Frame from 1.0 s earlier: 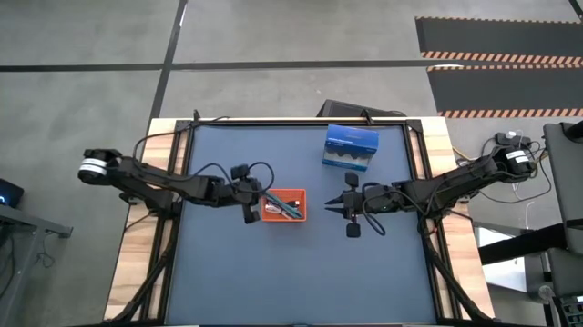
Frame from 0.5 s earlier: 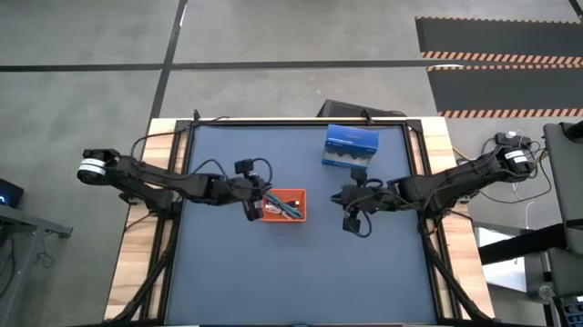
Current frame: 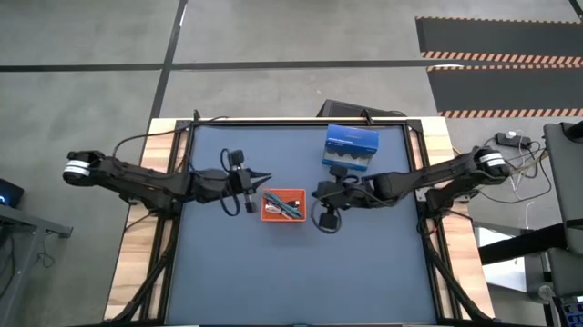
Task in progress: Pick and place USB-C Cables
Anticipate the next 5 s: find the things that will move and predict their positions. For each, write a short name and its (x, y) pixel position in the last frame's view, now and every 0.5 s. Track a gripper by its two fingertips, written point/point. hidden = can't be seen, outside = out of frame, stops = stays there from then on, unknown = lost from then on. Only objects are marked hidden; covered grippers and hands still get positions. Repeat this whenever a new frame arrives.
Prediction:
robot's left gripper: (270, 174)/(271, 175) (261, 166)/(261, 167) (261, 167)/(261, 168) (261, 167)/(261, 168) (261, 167)/(261, 168) (256, 172)/(256, 172) (247, 187)/(247, 188) (235, 186)/(235, 187) (228, 185)/(228, 186) stops
robot's right gripper: (312, 195)/(312, 195) (290, 193)/(290, 193) (275, 194)/(275, 194) (270, 197)/(270, 197) (272, 196)/(272, 196) (289, 196)/(289, 196) (318, 183)/(318, 183) (339, 176)/(339, 176) (354, 177)/(354, 177) (364, 177)/(364, 177) (368, 181)/(368, 181)

